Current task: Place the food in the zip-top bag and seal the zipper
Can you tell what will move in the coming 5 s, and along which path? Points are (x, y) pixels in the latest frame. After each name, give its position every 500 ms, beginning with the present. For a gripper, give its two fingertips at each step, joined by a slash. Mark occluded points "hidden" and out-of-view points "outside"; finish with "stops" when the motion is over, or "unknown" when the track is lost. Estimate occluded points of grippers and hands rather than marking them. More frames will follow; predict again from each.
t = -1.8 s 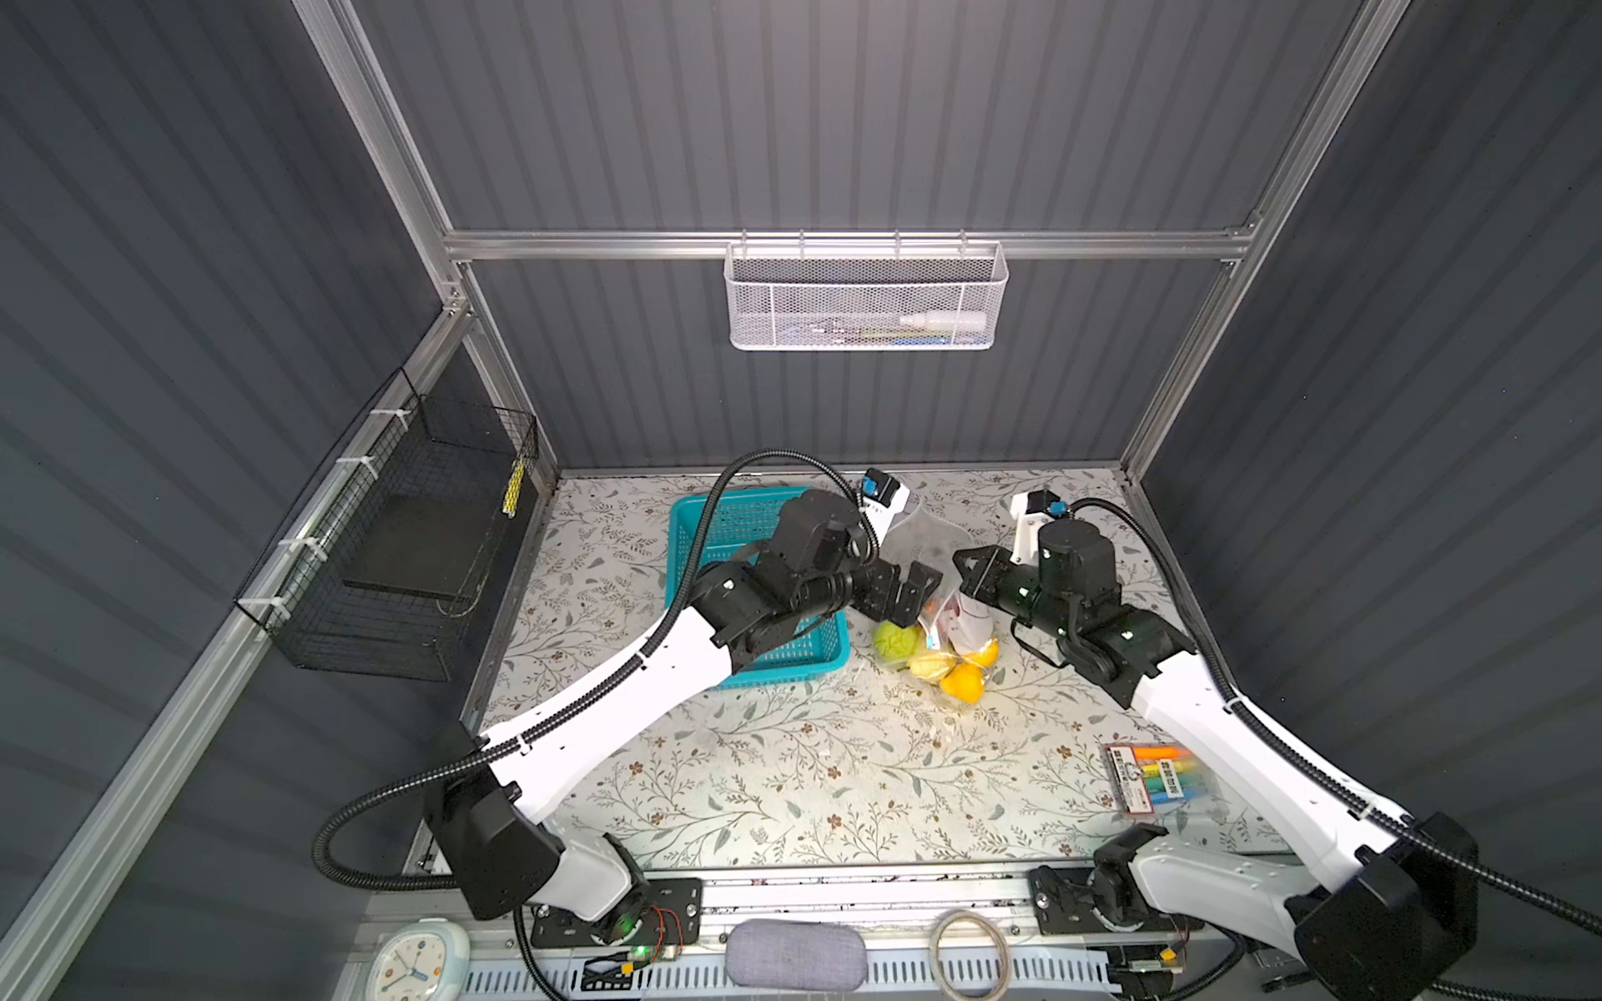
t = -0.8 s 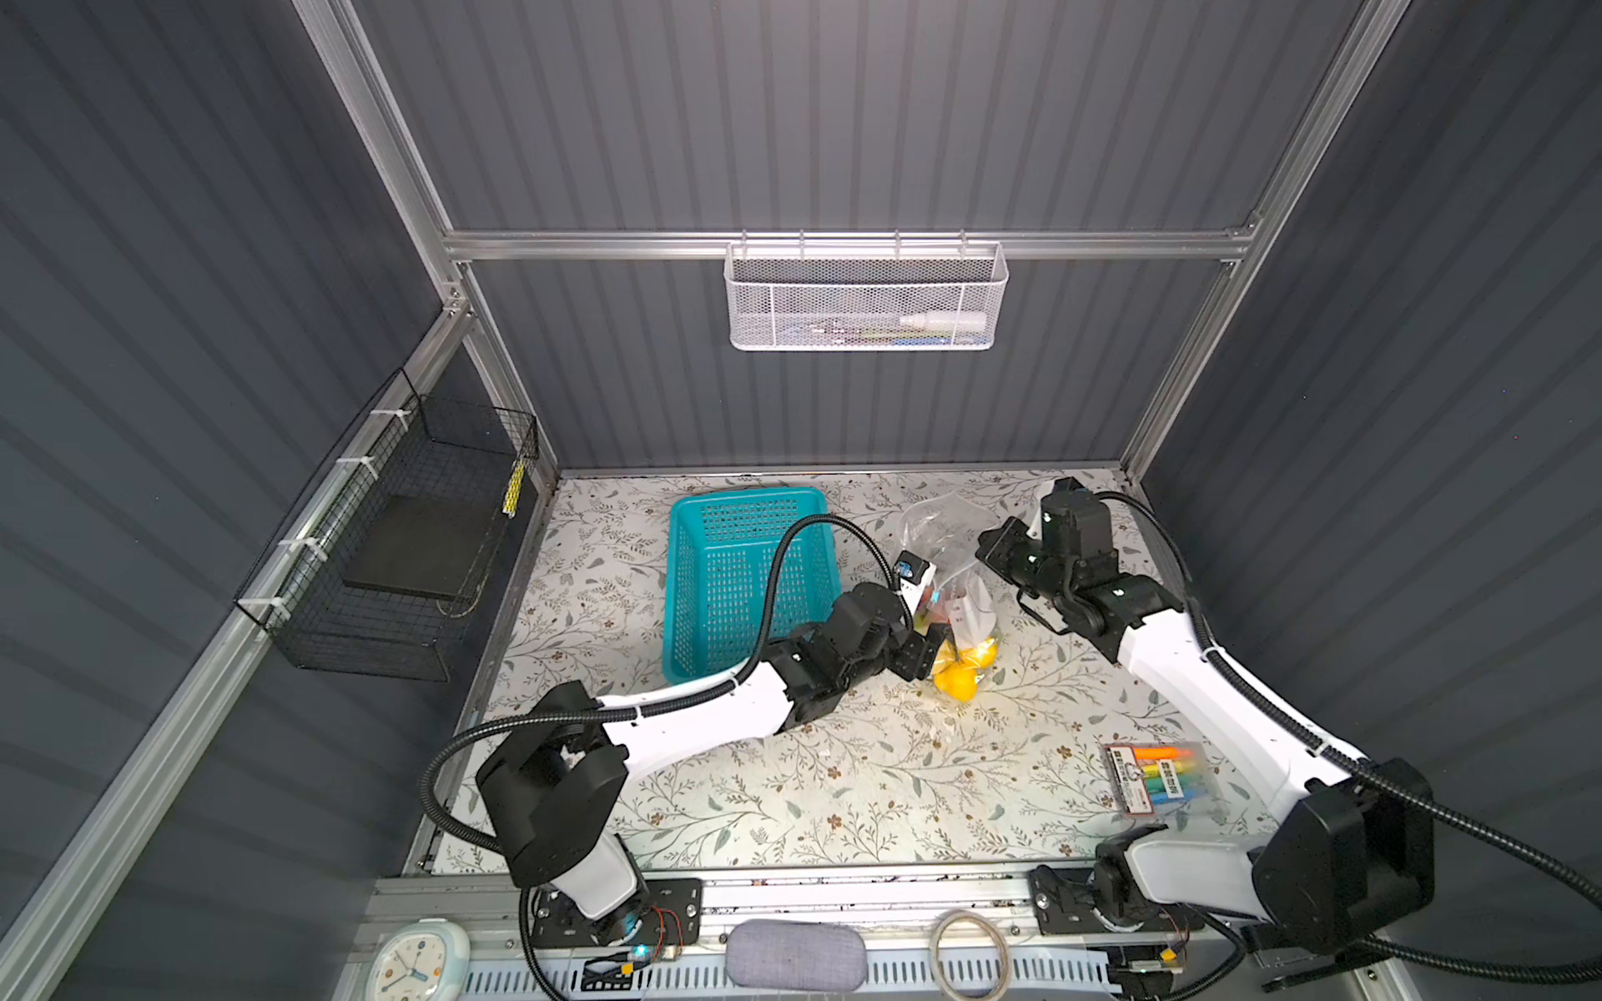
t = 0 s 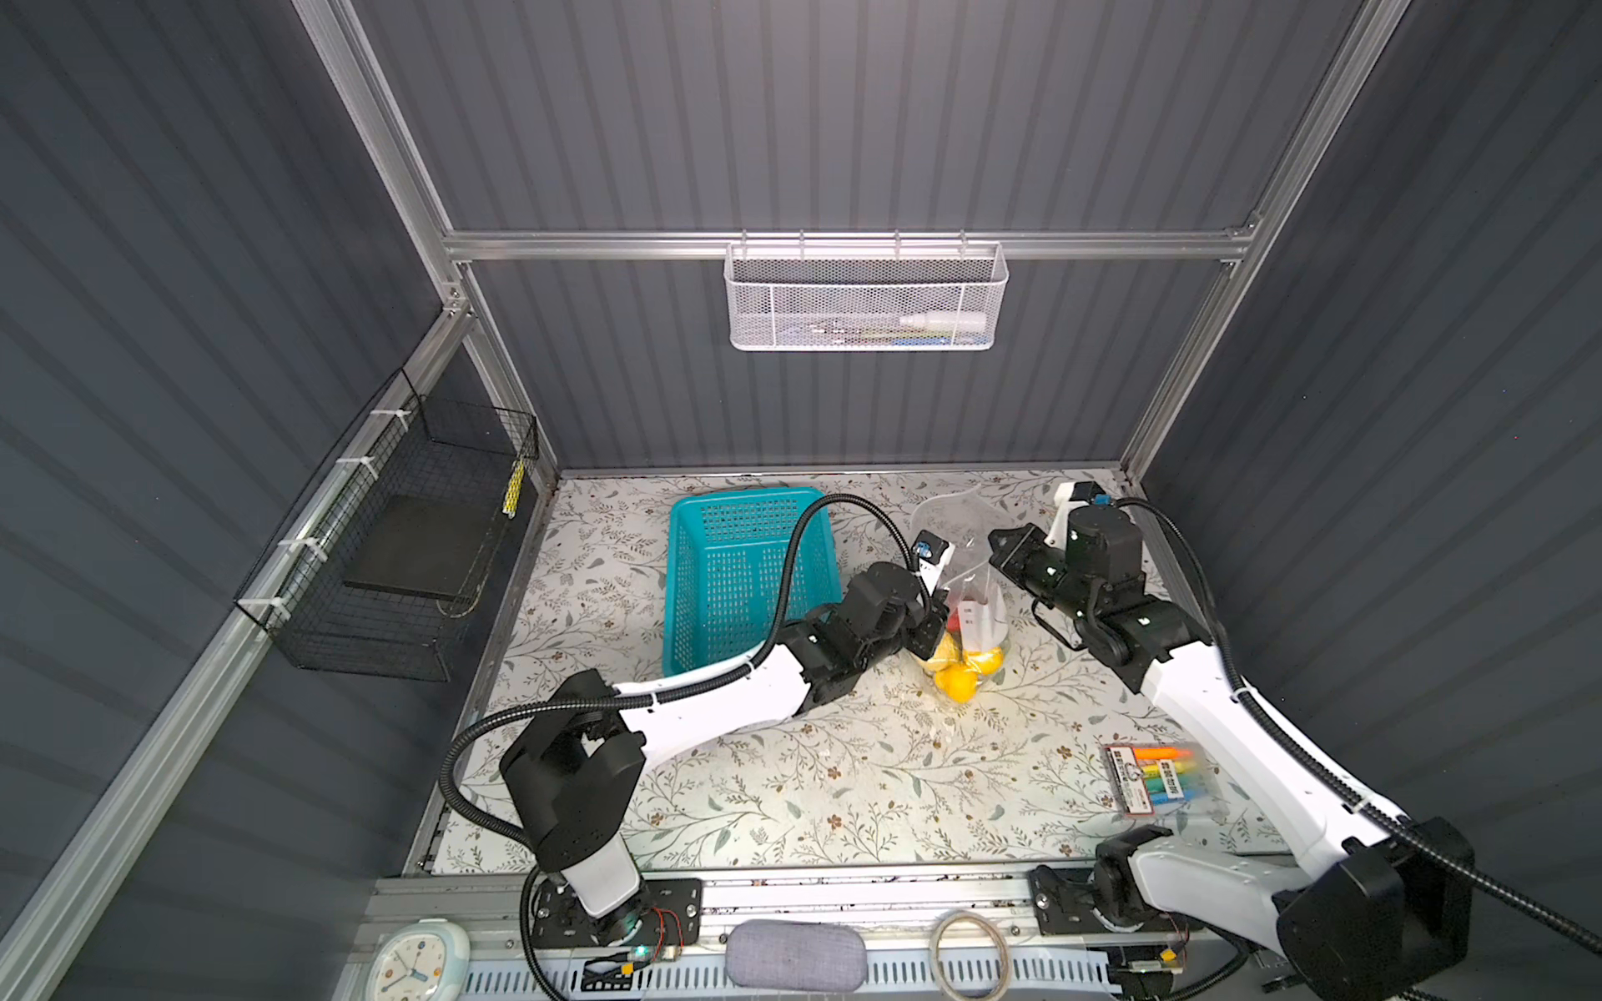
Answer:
robot's left gripper: (938, 589)/(942, 592) (935, 508)/(939, 512) (933, 549)/(936, 553) (938, 558)/(941, 562) (942, 563)/(945, 568) (925, 540)/(958, 584) (873, 523)/(901, 548) (900, 539)/(915, 555) (915, 542)/(917, 544) stops
robot's right gripper: (993, 531)/(993, 531) (1007, 507)/(1007, 507) (984, 560)/(1014, 564) (969, 592)/(1007, 546) (951, 581)/(973, 540) (955, 560)/(955, 560) stops

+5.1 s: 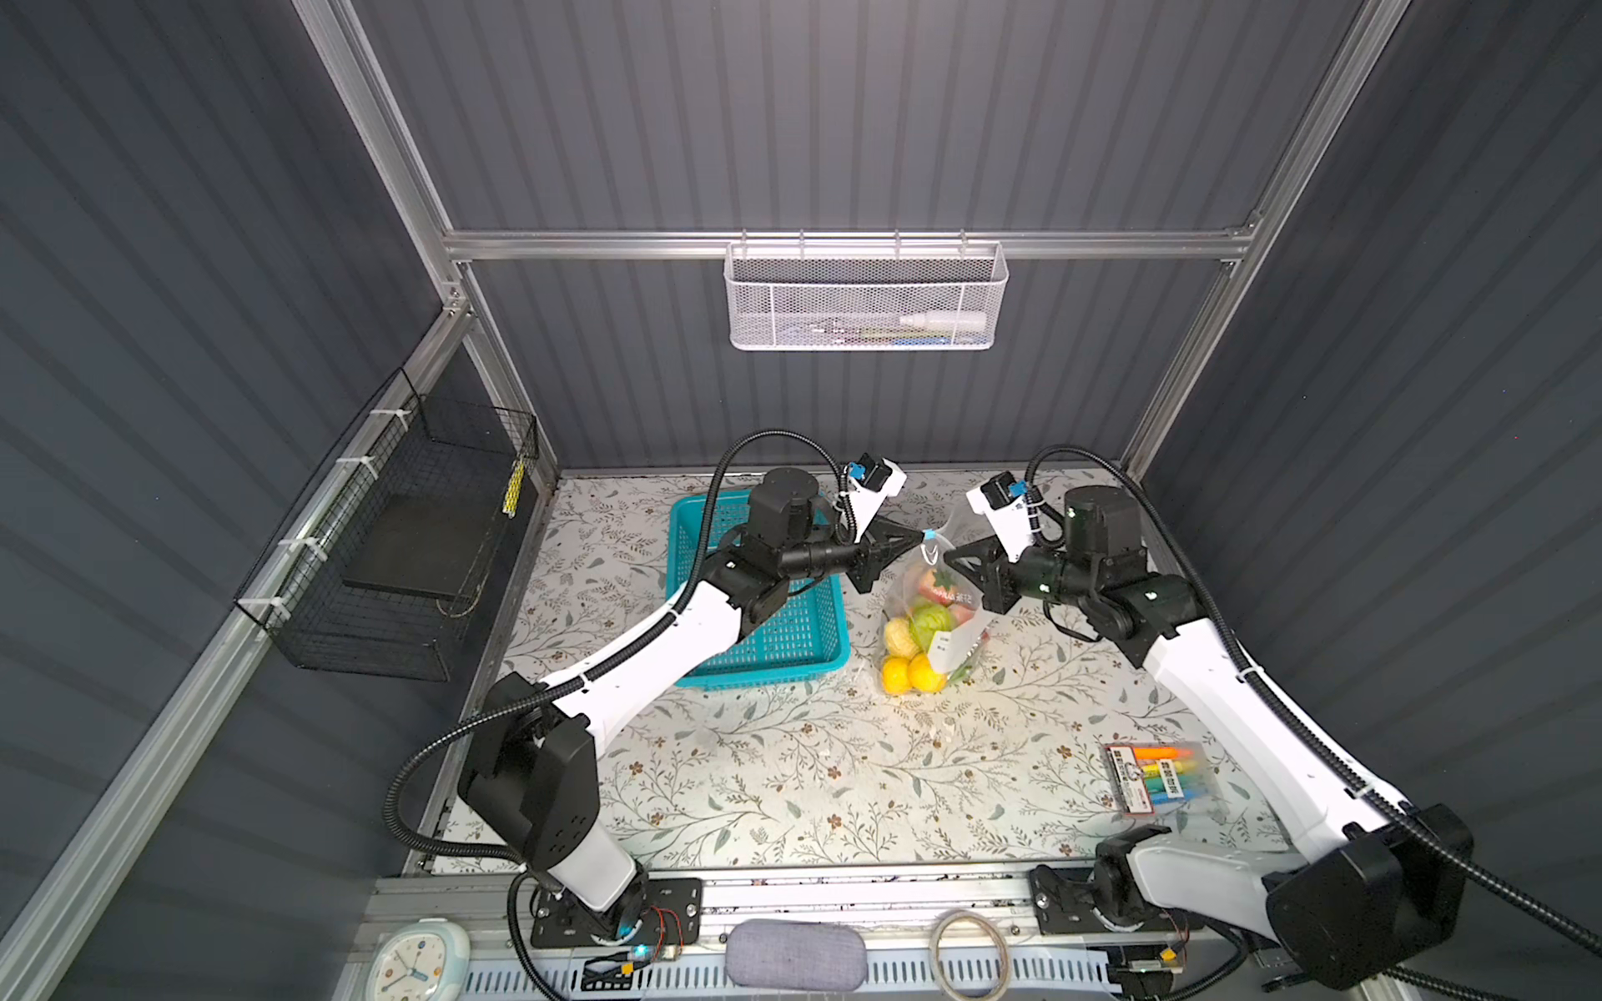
robot's left gripper: (922, 537)/(923, 538) (926, 506)/(926, 507) (922, 526)/(922, 526) (923, 535)/(923, 535) (922, 534)/(923, 535) (919, 530)/(919, 531) (920, 530)/(921, 530) (913, 521)/(913, 522) (924, 534)/(936, 553) stops
robot's right gripper: (945, 555)/(945, 555) (943, 545)/(943, 545) (934, 573)/(947, 556) (937, 548)/(950, 519) (923, 548)/(929, 530) (923, 538)/(924, 535) (928, 540)/(929, 537) (945, 547)/(947, 545) stops

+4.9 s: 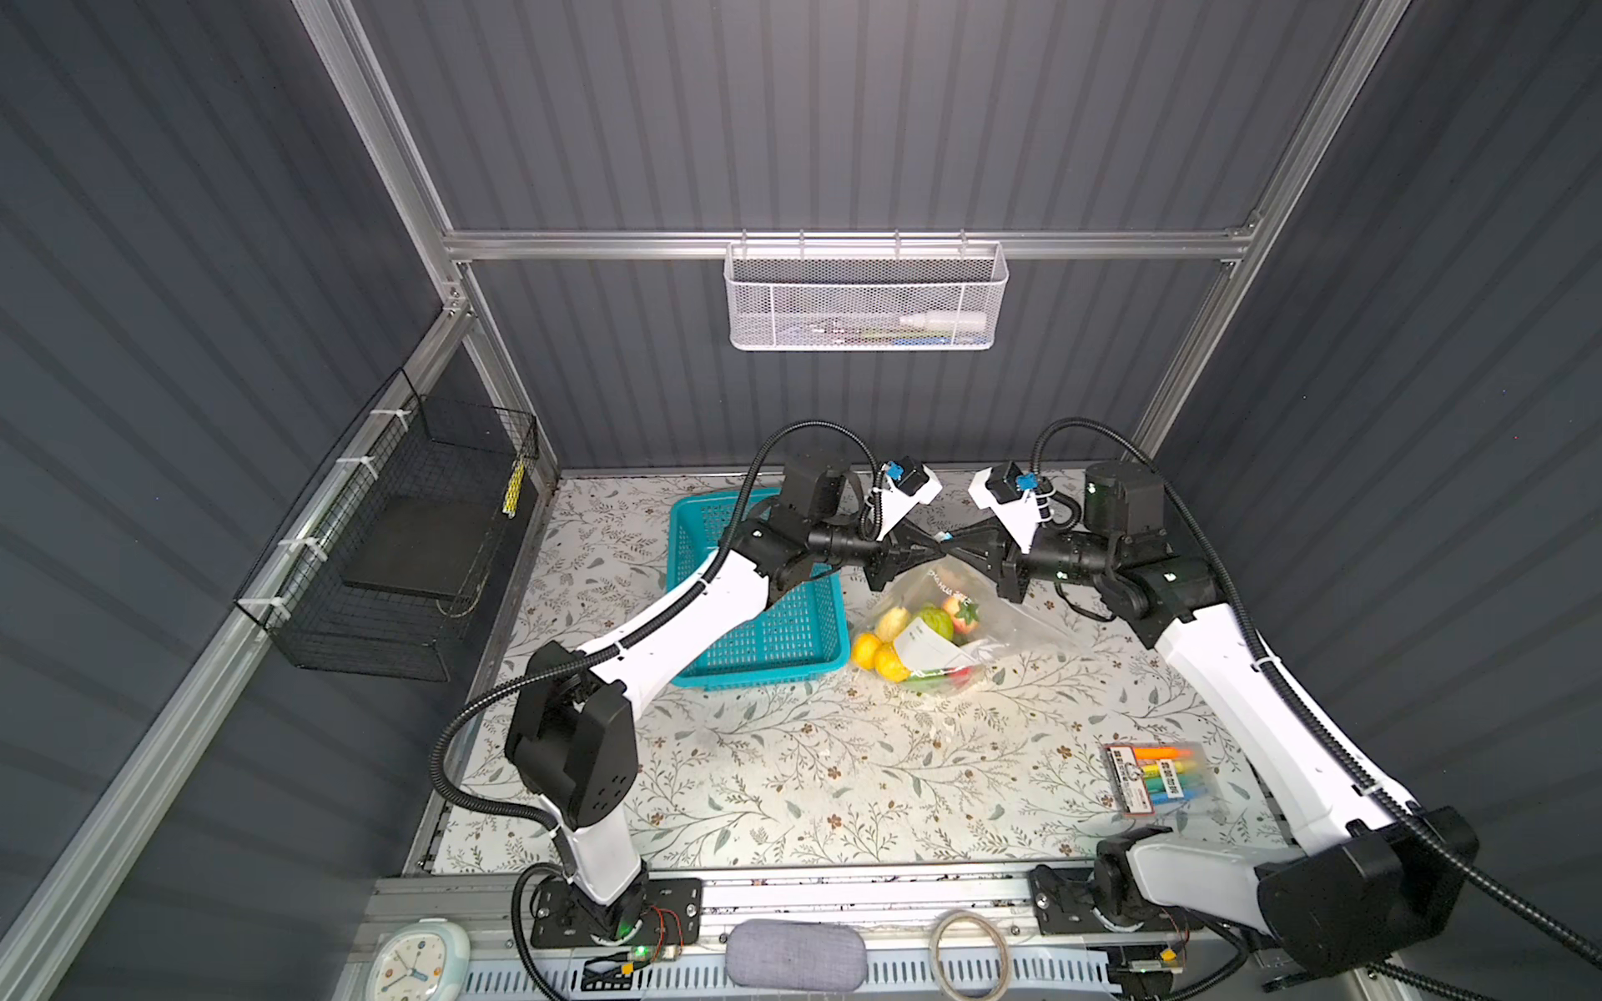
robot's left gripper: (943, 548)/(943, 549) (943, 556)/(943, 557) (939, 561)/(939, 561) (935, 562)/(936, 565) (918, 519)/(928, 537) (935, 529)/(941, 546) (940, 541)/(943, 552) (946, 545)/(947, 546) (943, 540)/(943, 540) (948, 518)/(948, 518) (917, 502)/(918, 503)

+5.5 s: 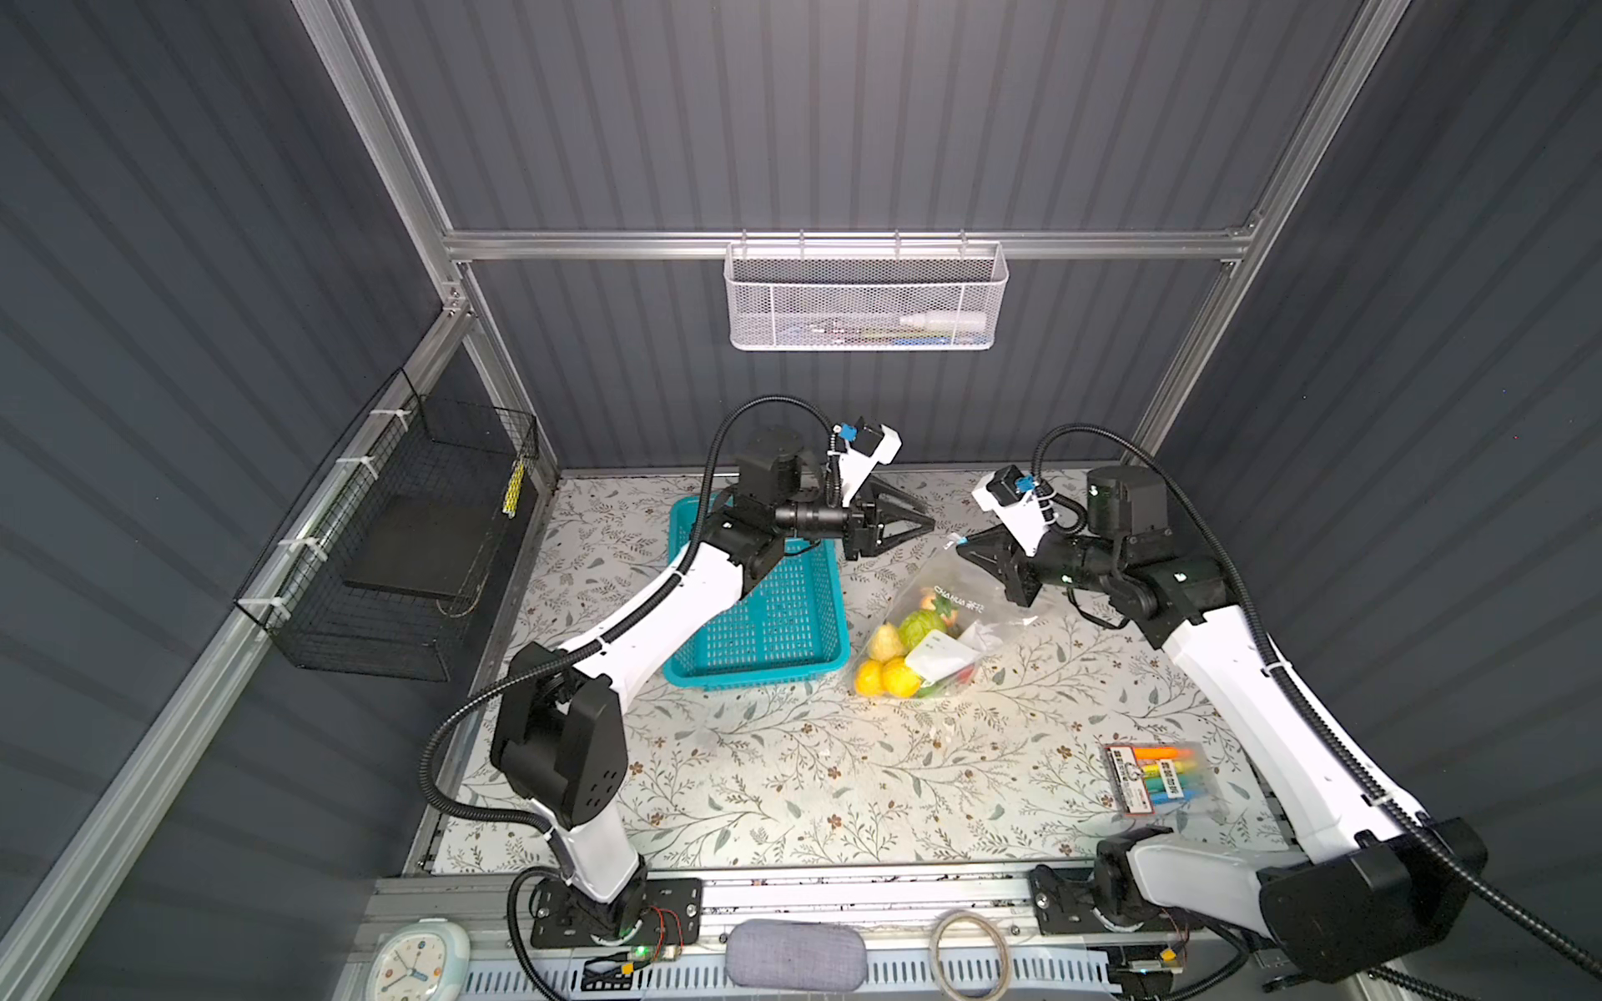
robot's left gripper: (928, 510)/(934, 526) (951, 535)/(955, 546) (957, 531)/(959, 538) (958, 535)/(958, 536) (959, 540)/(960, 540) (961, 542)/(961, 543) (960, 543)/(961, 547) (956, 539)/(957, 540) (947, 484)/(947, 484) (940, 504)/(948, 517) (938, 519)/(947, 542)

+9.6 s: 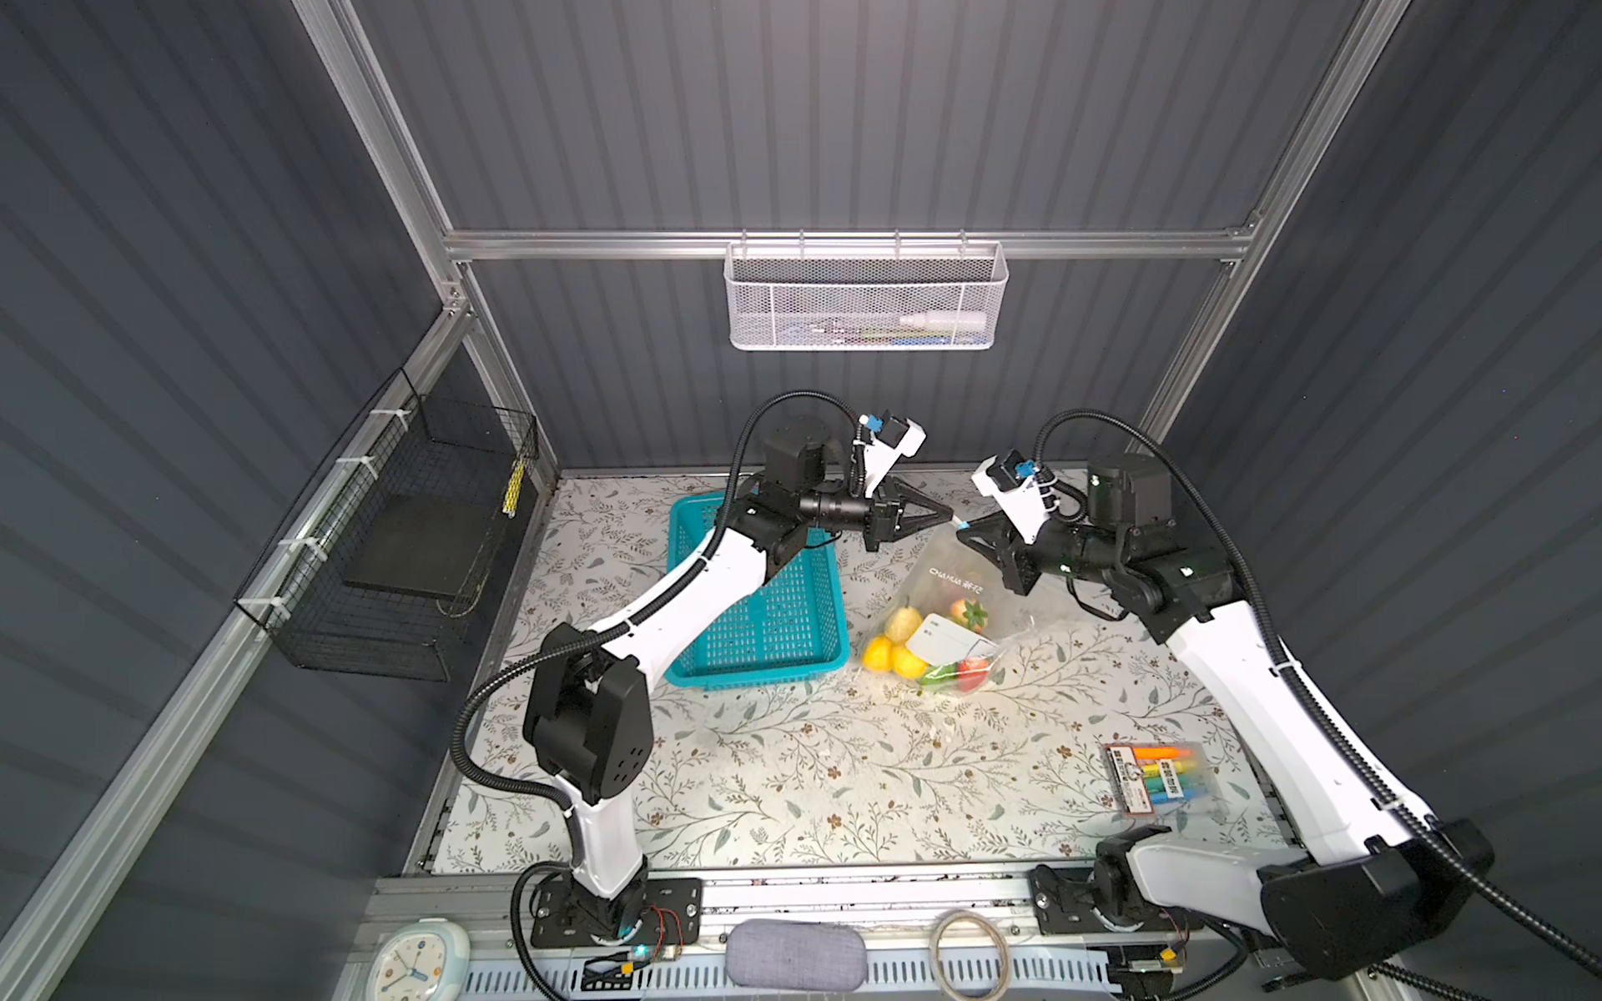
clear zip-top bag of fruit: (951, 616) (938, 599) (924, 582) (920, 576) (923, 576) (922, 577) (921, 579) (923, 580) (925, 581) (913, 591) (943, 609)
robot's left gripper: (946, 510)/(946, 510) (922, 471)/(922, 472) (897, 456)/(897, 456) (896, 452)/(896, 452) (895, 450)/(896, 451) (895, 456)/(896, 456) (899, 468)/(900, 468) (906, 470)/(906, 470) (876, 448)/(908, 470) (727, 471)/(784, 470) (642, 524)/(705, 511)
robot's right gripper: (960, 533)/(962, 530) (975, 537)/(978, 534) (991, 575)/(994, 572) (1009, 608)/(1012, 605) (1022, 619)/(1025, 617) (1023, 622)/(1027, 620) (997, 608)/(1021, 589) (972, 562)/(987, 550) (960, 547)/(960, 547) (921, 515)/(921, 515) (1014, 576)/(1014, 576)

